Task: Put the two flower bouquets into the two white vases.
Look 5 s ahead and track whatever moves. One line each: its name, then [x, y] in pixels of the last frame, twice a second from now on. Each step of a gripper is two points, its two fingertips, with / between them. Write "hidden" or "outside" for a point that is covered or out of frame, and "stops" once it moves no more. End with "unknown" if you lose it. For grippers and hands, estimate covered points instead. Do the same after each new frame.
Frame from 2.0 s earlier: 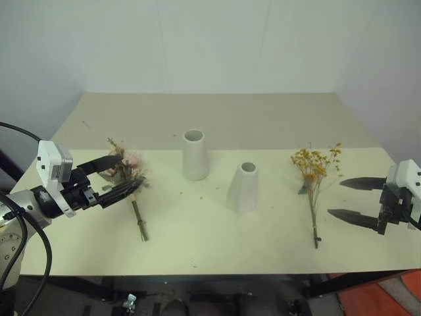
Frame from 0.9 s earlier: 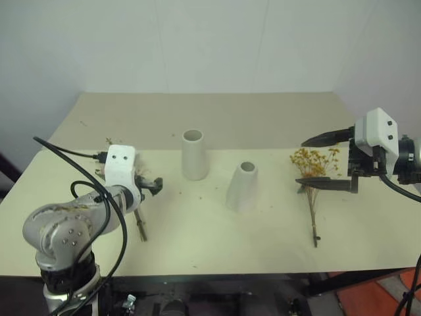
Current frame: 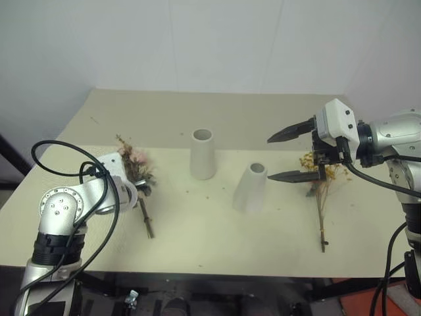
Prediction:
pink rose bouquet: [136, 177] [136, 177] [138, 174] [109, 120] [84, 34] [124, 30] [155, 32] [173, 43] [185, 59] [184, 71] [183, 86]
left gripper: [125, 193]/[146, 193] [128, 196]/[146, 196] [139, 193]/[144, 194] [117, 145]/[122, 146] [111, 62]/[116, 59] [145, 51]/[149, 49] [174, 63]/[179, 62] [189, 78]/[194, 78] [198, 96]/[205, 98] [192, 108]/[213, 116] [182, 111]/[199, 130]
right gripper: [267, 141]/[267, 177] [267, 145]/[267, 181] [268, 145]/[267, 180] [271, 138]/[266, 172] [280, 138]/[268, 170] [279, 142]/[265, 173] [287, 142]/[270, 172] [289, 143]/[271, 173] [290, 132]/[269, 160] [289, 134]/[267, 162] [288, 137]/[267, 163]

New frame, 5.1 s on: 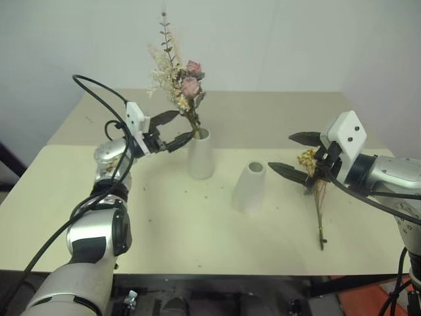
yellow flower bouquet: [320, 185] [317, 183] [316, 183] [322, 161] [337, 107] [353, 53] [329, 45] [307, 64] [288, 86] [272, 105] [271, 120]
left gripper: [180, 111]/[195, 133] [153, 140]/[163, 171] [192, 142]/[199, 178] [197, 137]/[205, 174] [196, 137]/[205, 173] [194, 136]/[204, 172] [195, 137]/[205, 172] [194, 140]/[204, 175] stops
right gripper: [288, 138]/[267, 163] [338, 159]/[314, 177] [338, 187]/[316, 196] [325, 172]/[308, 176] [328, 120]/[316, 121] [332, 68]/[324, 67] [298, 73]/[293, 71] [275, 99]/[270, 98] [261, 121]/[254, 122] [258, 132]/[247, 140] [274, 142]/[254, 157]

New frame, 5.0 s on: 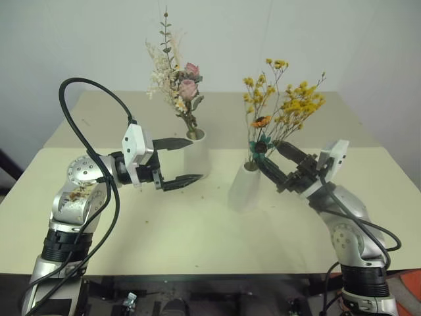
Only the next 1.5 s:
yellow flower bouquet: [271, 120] [257, 137] stops
left gripper: [193, 142]/[203, 176] [195, 142]/[204, 176] [154, 145]/[168, 178] [134, 142]/[150, 175]
right gripper: [274, 142]/[254, 157] [280, 162]/[264, 186] [354, 160]/[336, 188] [355, 163]/[339, 192]

